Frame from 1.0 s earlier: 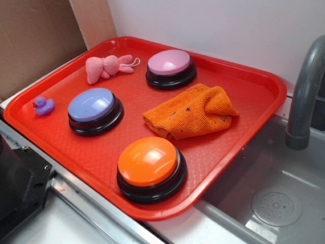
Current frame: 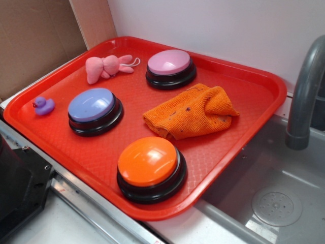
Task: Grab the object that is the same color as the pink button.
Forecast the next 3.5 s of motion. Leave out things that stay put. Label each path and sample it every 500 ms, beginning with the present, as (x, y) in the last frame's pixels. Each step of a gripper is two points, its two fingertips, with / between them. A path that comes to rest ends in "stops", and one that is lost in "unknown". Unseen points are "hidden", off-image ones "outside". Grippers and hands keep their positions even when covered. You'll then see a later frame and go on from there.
pink plush bunny: (108, 68) (108, 68) (108, 68) (108, 68) (108, 68) (103, 68) (96, 53) (59, 10)
robot's right gripper: outside outside/(104, 7) (80, 11)/(91, 21) (90, 32)/(100, 44) (94, 54)/(105, 67) (92, 69)/(101, 80) (87, 57)/(97, 64) outside

